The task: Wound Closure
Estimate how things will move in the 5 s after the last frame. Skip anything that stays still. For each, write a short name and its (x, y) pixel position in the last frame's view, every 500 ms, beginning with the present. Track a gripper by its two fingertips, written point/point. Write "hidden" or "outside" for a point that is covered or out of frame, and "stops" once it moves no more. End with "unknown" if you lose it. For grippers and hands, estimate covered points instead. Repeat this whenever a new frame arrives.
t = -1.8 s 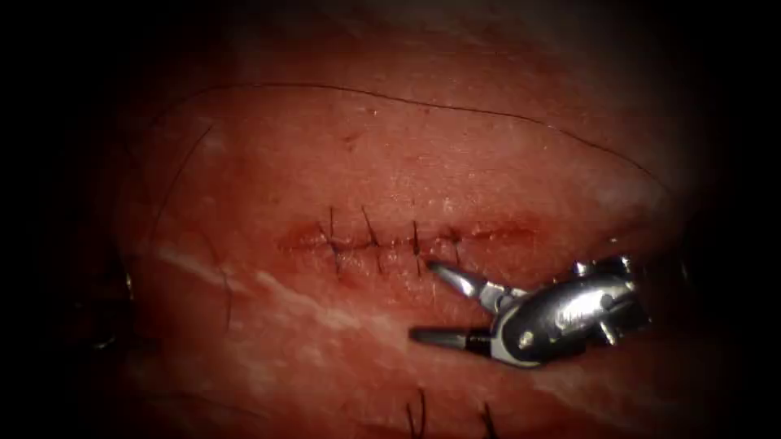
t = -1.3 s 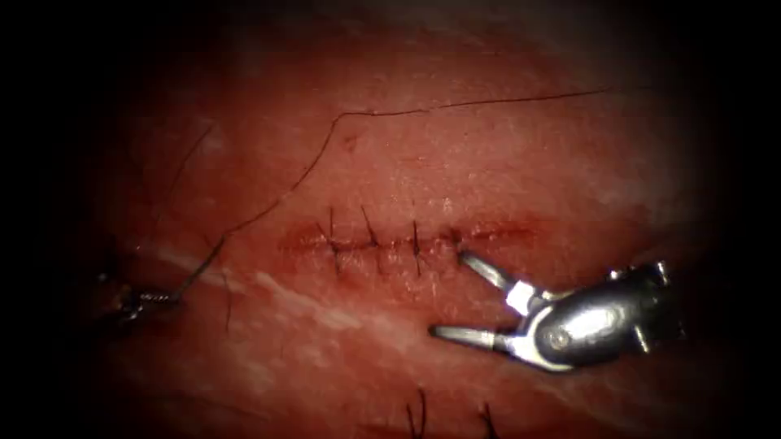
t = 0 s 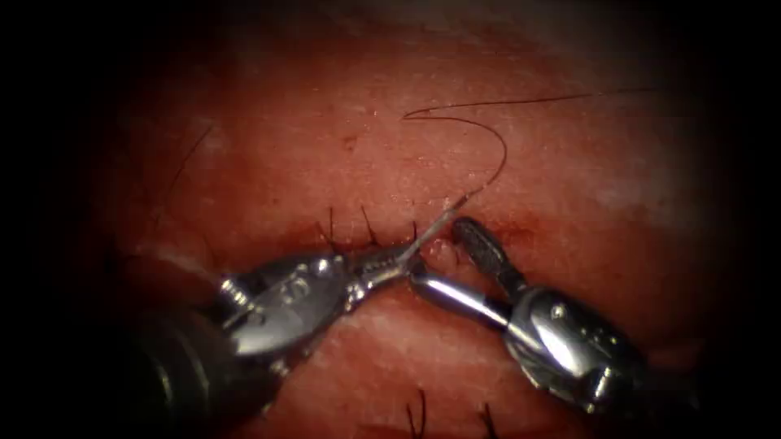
curved suture needle: (433, 229) (438, 238) (440, 243) (441, 246) (461, 262) (497, 264) (539, 192) (517, 189) (499, 200) (491, 232) (497, 256)
black suture thread: (486, 122) (488, 124) (487, 125) (486, 126) (544, 155) (622, 191) hidden hidden (553, 237) (554, 287) (573, 332)
left gripper: (414, 249)/(419, 262) (415, 258)/(420, 272) (419, 260)/(424, 275) (424, 261)/(429, 275) (414, 241)/(440, 313) (420, 231)/(465, 360) (509, 302)/(515, 349) (511, 299)/(517, 353) (511, 293)/(517, 351) (506, 286)/(513, 345) (484, 309)/(489, 367)
right gripper: (460, 223)/(412, 276) (451, 206)/(402, 267) (439, 210)/(405, 257) (427, 219)/(411, 247) (455, 222)/(448, 242) (508, 205)/(503, 227) (541, 150)/(539, 173) (511, 157)/(509, 177) (488, 174)/(485, 191) (479, 205)/(476, 222) (482, 232)/(479, 247)

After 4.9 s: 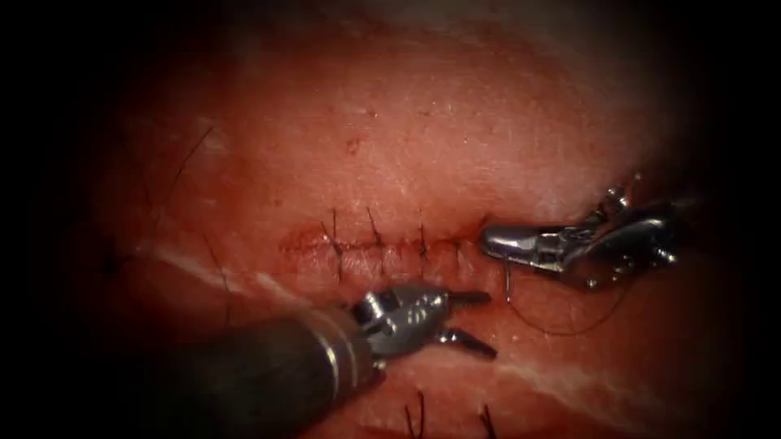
curved suture needle: (499, 255) (490, 263) (482, 276) (500, 259) (524, 229) (520, 216) (516, 202) (503, 197) (487, 204) (483, 215) (485, 221)
black suture thread: (576, 332) (559, 334) (539, 339) (568, 322) (600, 296) (591, 271) (582, 246) (564, 182) (585, 111) (577, 83) (558, 82)
left gripper: (491, 296)/(495, 355) (471, 333)/(474, 392) (470, 333)/(473, 393) (478, 320)/(482, 381) (494, 282)/(500, 346) (488, 282)/(494, 344) (482, 282)/(488, 341) (479, 282)/(485, 340) stops
right gripper: (484, 232)/(481, 246) (474, 240)/(471, 255) (463, 257)/(460, 272) (483, 242)/(481, 256) (506, 211)/(504, 227) (505, 197)/(503, 213) (503, 183)/(502, 199) (494, 170)/(495, 189) (474, 172)/(477, 191) (462, 180)/(466, 199) (480, 181)/(486, 206)

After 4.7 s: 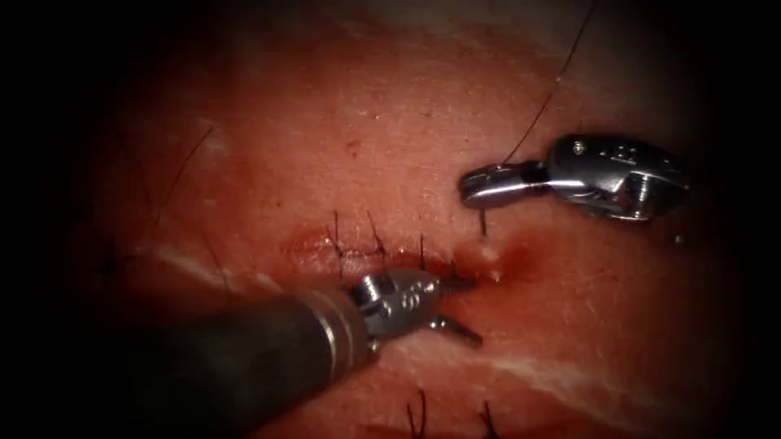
curved suture needle: (483, 219) (486, 222) (489, 225) (492, 228) (489, 218) (486, 209) (480, 239) (499, 291) (542, 272) (520, 244) (521, 244)
black suture thread: (559, 80) (557, 83) (555, 86) (553, 89) (549, 81) (545, 73) (539, 89) (537, 111) (545, 139) (427, 99) (427, 100)
left gripper: (476, 284)/(482, 343) (477, 281)/(478, 339) (478, 278)/(475, 335) (478, 276)/(471, 332) (495, 265)/(489, 306) (511, 255)/(507, 281) (521, 276)/(520, 295) (544, 331)/(543, 350) (583, 333)/(580, 355) (563, 300)/(560, 318) (565, 300)/(563, 320)
right gripper: (460, 183)/(464, 201) (493, 179)/(501, 209) (526, 176)/(538, 216) (559, 172)/(575, 223) (548, 178)/(563, 228) (538, 183)/(551, 233) (533, 189)/(547, 238) (534, 196)/(547, 245) (549, 210)/(565, 260) (553, 219)/(576, 257) (526, 211)/(549, 239)

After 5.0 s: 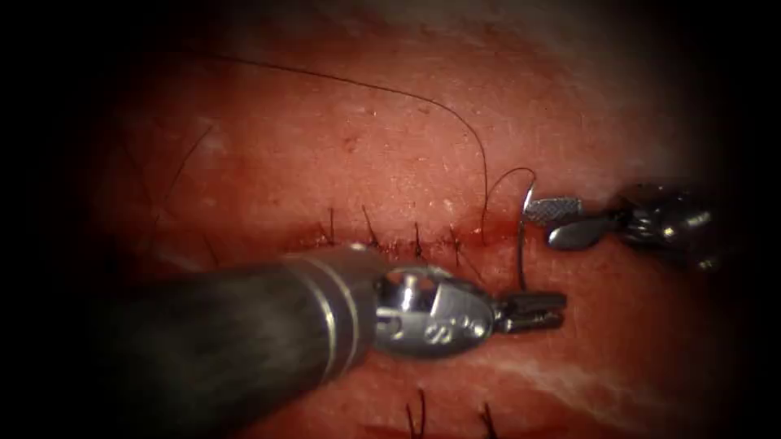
curved suture needle: (521, 244) (522, 243) (523, 243) (525, 251) (527, 259) (519, 248) (528, 223) (522, 223) (511, 209) (500, 199) (491, 211)
black suture thread: (427, 100) (427, 101) (427, 103) (427, 103) (427, 104) (342, 102) (476, 110) (467, 280) (474, 284) (498, 284) (571, 284)
left gripper: (565, 300)/(563, 320) (565, 302)/(562, 322) (562, 296)/(559, 329) (545, 260)/(547, 360) (528, 223)/(536, 390) (497, 277)/(494, 288) (480, 246)/(478, 256) (484, 235)/(482, 245) (478, 241)/(475, 252) (473, 249)/(470, 260) (478, 261)/(473, 272)
right gripper: (526, 211)/(549, 239) (518, 216)/(532, 232) (511, 221)/(518, 226) (507, 219)/(514, 226) (503, 218)/(510, 227) (506, 200)/(510, 216) (521, 167)/(524, 187) (516, 168)/(517, 189) (505, 157)/(505, 177) (493, 151)/(493, 170) (483, 165)/(481, 183)

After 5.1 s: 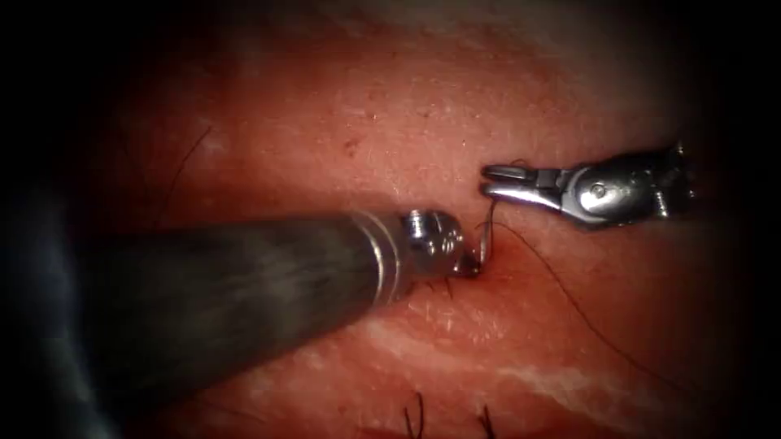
curved suture needle: (491, 217) (491, 228) (498, 232) (499, 229) (500, 226) (498, 226) (495, 232) (494, 240) (494, 256) (496, 279) (499, 302)
black suture thread: (569, 295) (559, 293) (524, 299) (531, 294) (539, 289) (533, 287) (513, 283) (491, 284) (473, 294) (468, 302) (468, 309)
left gripper: (478, 261)/(473, 272) (475, 268)/(472, 288) (483, 302)/(482, 327) (486, 304)/(484, 328) (488, 306)/(487, 329) (488, 305)/(487, 328) (482, 301)/(481, 325) (479, 301)/(477, 324) (477, 303)/(475, 325) (474, 302)/(472, 323) (470, 298)/(469, 318)
right gripper: (482, 171)/(481, 189) (480, 185)/(478, 204) (483, 193)/(482, 212) (483, 188)/(482, 207) (483, 183)/(482, 202) (481, 182)/(480, 200) (476, 187)/(476, 205) (470, 194)/(470, 212) (465, 210)/(467, 225) (466, 235)/(467, 249) (468, 262)/(468, 277)

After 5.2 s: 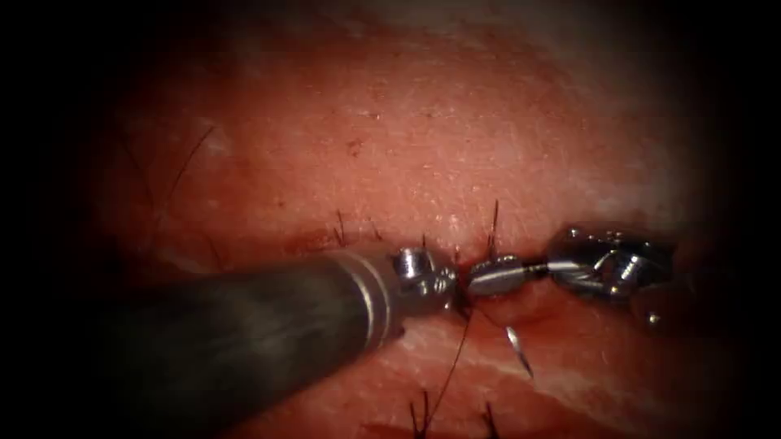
curved suture needle: (500, 311) (506, 293) (499, 265) (497, 263) (494, 266) (487, 292) (500, 347) (484, 370) (449, 328) (437, 331) (432, 338)
black suture thread: (469, 311) (484, 274) (472, 250) (472, 250) (484, 237) (500, 209) (356, 314) (355, 292) (318, 181) (405, 151) (547, 148)
left gripper: (469, 296)/(467, 316) (461, 306)/(461, 329) (479, 303)/(478, 344) (517, 283)/(517, 340) (531, 285)/(532, 330) (542, 318)/(544, 334) (556, 378)/(559, 395) (526, 427)/(527, 436) (496, 407)/(498, 427) (487, 417)/(489, 435) (484, 423)/(486, 437)
right gripper: (469, 273)/(469, 288) (484, 255)/(503, 300) (564, 203)/(590, 252) (562, 200)/(586, 249) (551, 208)/(572, 256) (548, 211)/(569, 259) (547, 215)/(568, 263) (540, 224)/(562, 276) (510, 248)/(532, 312) (483, 262)/(493, 305) (476, 283)/(478, 291)

